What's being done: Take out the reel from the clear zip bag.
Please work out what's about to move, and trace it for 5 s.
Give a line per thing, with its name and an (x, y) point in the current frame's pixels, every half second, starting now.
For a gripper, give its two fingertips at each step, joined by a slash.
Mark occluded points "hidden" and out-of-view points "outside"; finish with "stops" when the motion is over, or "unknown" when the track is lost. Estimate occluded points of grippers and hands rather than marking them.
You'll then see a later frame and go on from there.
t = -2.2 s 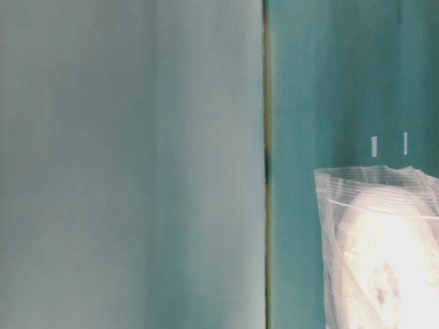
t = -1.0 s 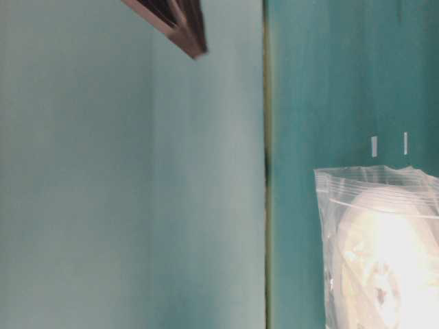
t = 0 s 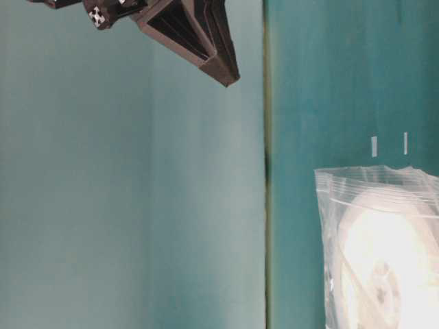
black robot gripper: (228, 86)/(239, 77) (229, 85)/(240, 77) (231, 84)/(242, 76) (236, 81)/(247, 72) (258, 74)/(268, 65) (302, 98)/(315, 76) (342, 159)/(358, 122) (353, 193)/(371, 155) (353, 205)/(374, 170) (358, 212)/(378, 179) (363, 219)/(383, 188)

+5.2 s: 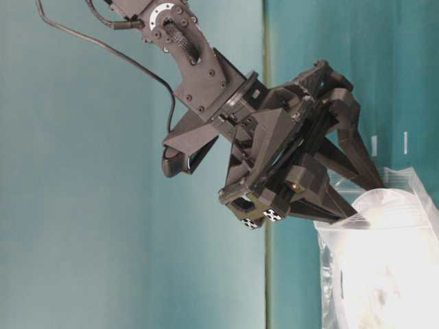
white plastic reel: (388, 293) (388, 295) (388, 295) (391, 282) (391, 246) (390, 192) (389, 145) (387, 109) (381, 73) (378, 48) (378, 30)
black robot gripper: (366, 222)/(385, 192) (356, 221)/(369, 202) (351, 218)/(359, 208) (364, 197)/(369, 188) (370, 159)/(370, 144) (366, 106)/(367, 92) (364, 61)/(364, 47) (359, 26)/(360, 14) outside outside outside

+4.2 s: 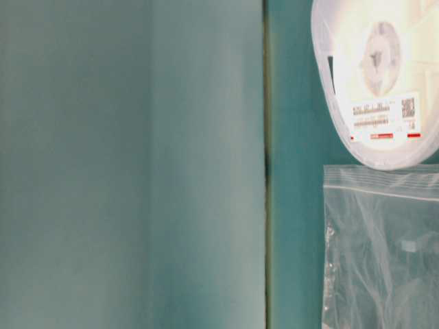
white plastic reel: (379, 58) (378, 40) (378, 23) (380, 9) (389, 14) stops

